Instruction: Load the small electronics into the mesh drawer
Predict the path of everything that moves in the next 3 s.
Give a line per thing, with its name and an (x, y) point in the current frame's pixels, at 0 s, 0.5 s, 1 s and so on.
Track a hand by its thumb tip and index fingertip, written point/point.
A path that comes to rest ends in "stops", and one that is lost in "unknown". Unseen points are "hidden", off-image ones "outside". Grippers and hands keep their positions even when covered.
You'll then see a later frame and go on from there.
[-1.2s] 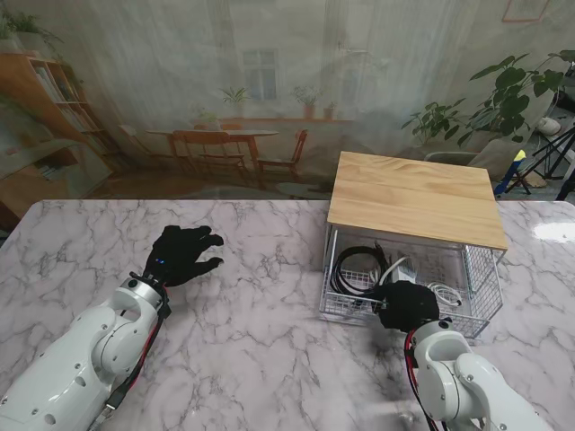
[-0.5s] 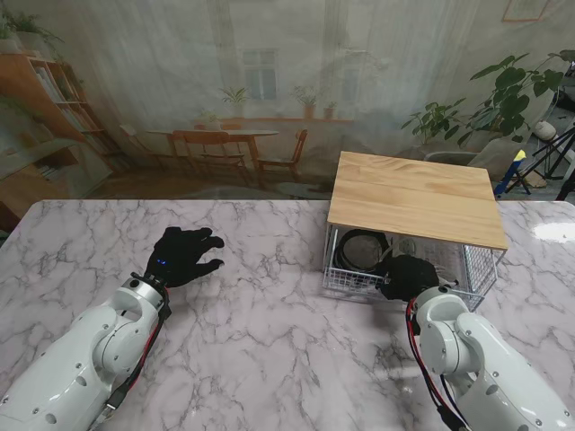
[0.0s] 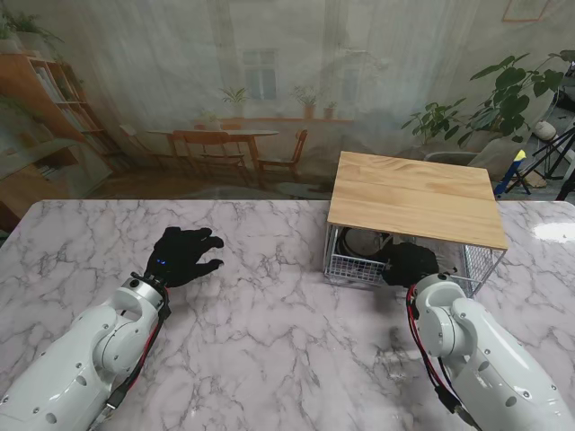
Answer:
right hand: (383, 274)/(379, 256) (383, 264)/(377, 246) (374, 265)/(372, 248) (363, 272)/(365, 250) (329, 270)/(328, 246) (310, 248)/(306, 229) (317, 251)/(314, 236)

